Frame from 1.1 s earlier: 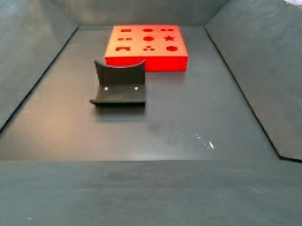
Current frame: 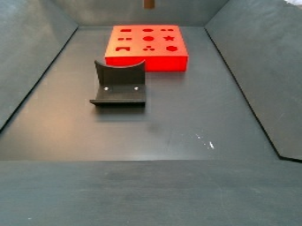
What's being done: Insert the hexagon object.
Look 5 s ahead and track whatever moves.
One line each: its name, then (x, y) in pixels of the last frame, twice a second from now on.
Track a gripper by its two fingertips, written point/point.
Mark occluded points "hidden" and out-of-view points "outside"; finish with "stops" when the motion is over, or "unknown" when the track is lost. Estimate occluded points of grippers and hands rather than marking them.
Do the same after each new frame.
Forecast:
brown hexagonal peg: (149, 4) (154, 12) (160, 17) (166, 17) (169, 21) (169, 26) (171, 30) (176, 30) (175, 32) (173, 38) (171, 44)
robot gripper: outside outside (154, 6)/(168, 9) (160, 8)/(174, 11) (163, 13)/(177, 16) (163, 19)/(177, 21) (164, 23)/(178, 26) (170, 24)/(184, 27) (169, 26)/(183, 29) (167, 33)/(180, 35) (164, 39)/(177, 42)

